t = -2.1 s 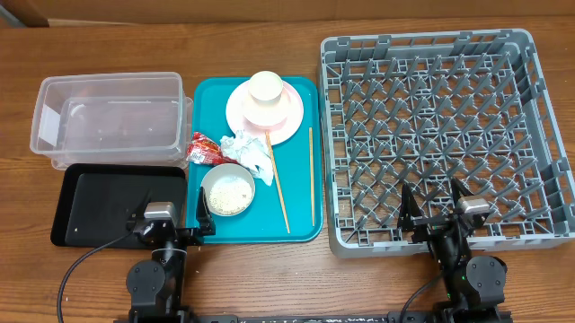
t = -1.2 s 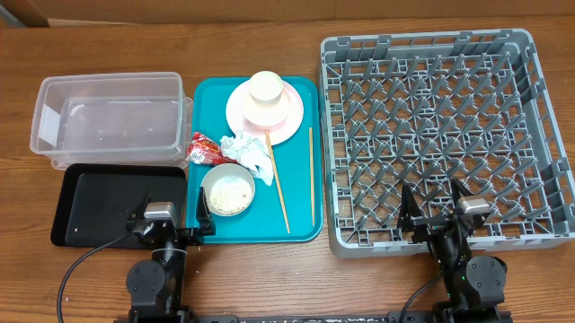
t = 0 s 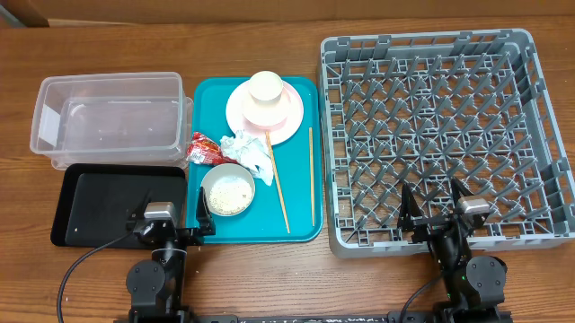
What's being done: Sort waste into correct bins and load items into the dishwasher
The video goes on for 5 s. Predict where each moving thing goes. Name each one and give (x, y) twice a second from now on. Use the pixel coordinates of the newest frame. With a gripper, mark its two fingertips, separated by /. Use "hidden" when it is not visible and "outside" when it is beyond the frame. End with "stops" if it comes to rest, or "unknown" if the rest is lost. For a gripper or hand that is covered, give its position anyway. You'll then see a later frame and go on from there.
crumpled white napkin: (249, 155) (249, 155) (249, 155) (249, 155) (249, 155) (249, 155) (251, 152) (227, 135) (160, 107) (125, 114) (133, 130)
red wrapper: (209, 152) (209, 152) (209, 152) (209, 152) (209, 152) (209, 152) (210, 151) (211, 147) (213, 141) stops
robot's left gripper: (154, 191)/(202, 189) (172, 190)/(217, 194) (160, 191)/(210, 191) (182, 152)/(214, 144) (206, 150)/(247, 136) (217, 150)/(253, 136) (236, 143)/(237, 142) (235, 99)/(235, 99) (150, 91)/(151, 91) (112, 102)/(112, 102) (123, 131)/(145, 116)

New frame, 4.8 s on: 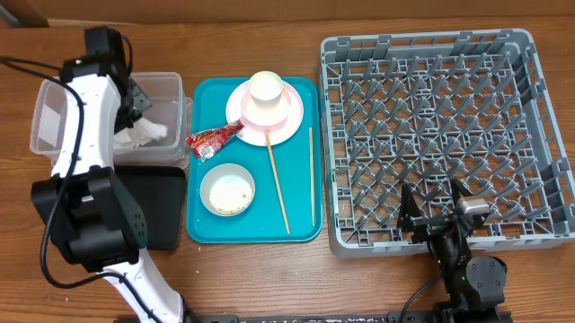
crumpled white napkin: (137, 134) (128, 124) (123, 122) stops
red wrapper: (213, 140) (213, 140) (213, 140) (213, 140) (213, 141) (211, 145) (209, 150) (207, 155) (211, 151) (199, 114) (134, 124)
robot's left gripper: (127, 120)/(127, 120) (124, 120)/(149, 106) (166, 102)/(190, 94) (223, 127)/(238, 130) (217, 126)/(232, 133) (214, 129)/(233, 139) (215, 132)/(233, 144) (213, 139)/(222, 144) (217, 144)/(217, 144) (193, 90)/(193, 90) (116, 112)/(116, 112)

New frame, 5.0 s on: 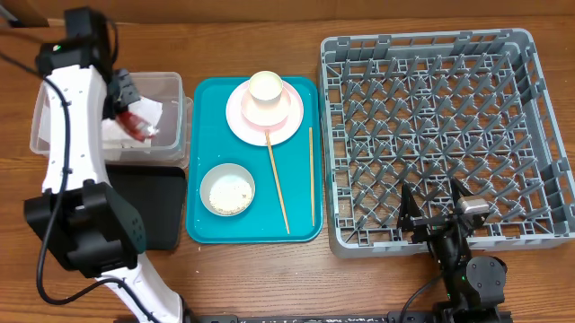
red wrapper: (134, 124) (132, 131) (129, 135) (127, 135) hidden (127, 135) stops
robot's left gripper: (116, 112)/(116, 112) (111, 128)/(111, 128) (110, 135)/(123, 123) (110, 116)/(127, 99) (188, 150)/(189, 150) (245, 188)/(255, 187) (256, 182)/(266, 182) (253, 189)/(263, 189) (254, 193)/(257, 193) (255, 196)/(255, 196) (254, 209)/(254, 209)

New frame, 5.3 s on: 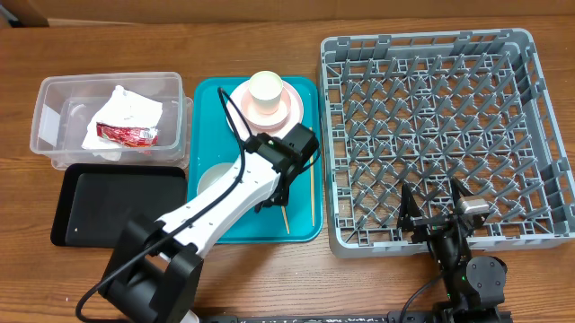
grey bowl: (224, 188) (203, 172) (174, 175) (146, 179) (139, 180) (132, 184) (127, 178) (122, 173) (115, 175) (118, 176) (158, 176)
white rice: hidden (214, 176) hidden (144, 187) (137, 191) (131, 210) (129, 218) (129, 215) stops
robot's left gripper: (252, 196)/(252, 196) (237, 174)/(237, 174) (196, 169)/(196, 169) (144, 150)/(144, 150) (140, 165)/(140, 165) (128, 179)/(128, 179) (124, 172)/(124, 172) (117, 167)/(117, 167) (101, 174)/(101, 174) (100, 174)/(100, 174) (142, 157)/(142, 157)

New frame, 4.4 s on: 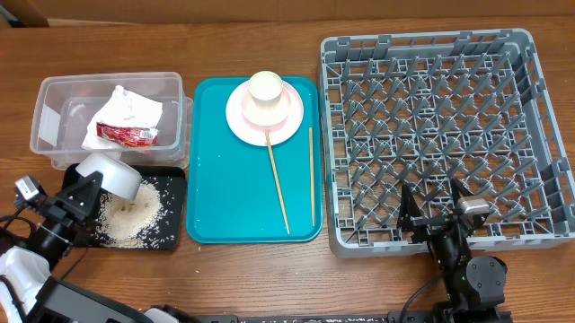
grey bowl: (110, 176) (150, 176) (190, 177) (212, 183) (221, 189) (232, 184) stops
robot's left gripper: (100, 173)/(100, 173) (130, 165)/(130, 165) (206, 153)/(206, 153) (231, 182)/(231, 182) (246, 187)/(246, 187) (239, 185)/(253, 183) (211, 131)/(227, 125) (132, 139)/(168, 109) (122, 145)/(159, 113) stops
robot's right gripper: (403, 186)/(449, 179) (404, 186)/(449, 179) (404, 186)/(449, 179) (404, 186)/(449, 179) (404, 186)/(449, 179) (404, 186)/(449, 179) (404, 185)/(450, 178) (391, 194)/(437, 171) (385, 156)/(425, 130) (262, 159)/(290, 139) (245, 174)/(277, 154)

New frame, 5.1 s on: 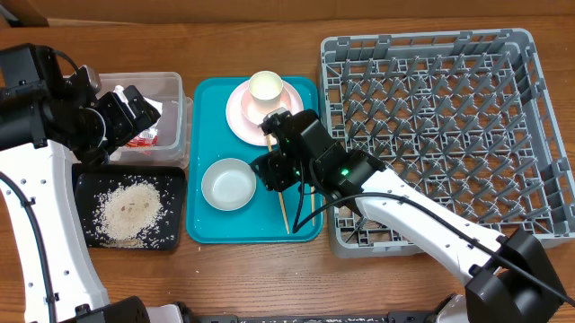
wooden chopstick: (278, 182) (278, 182) (278, 182) (278, 182) (278, 182) (278, 183) (278, 171) (314, 142) (368, 133) (362, 142) (356, 142)
robot's right gripper: (254, 167)/(275, 155) (257, 159)/(296, 145) (275, 164)/(285, 160) (276, 167)/(285, 164) (270, 177)/(279, 174) (274, 178)/(280, 176) (277, 179)/(278, 179) (323, 128)/(323, 127) (369, 126)/(369, 125) (361, 137)/(367, 136) (334, 116)/(343, 115)

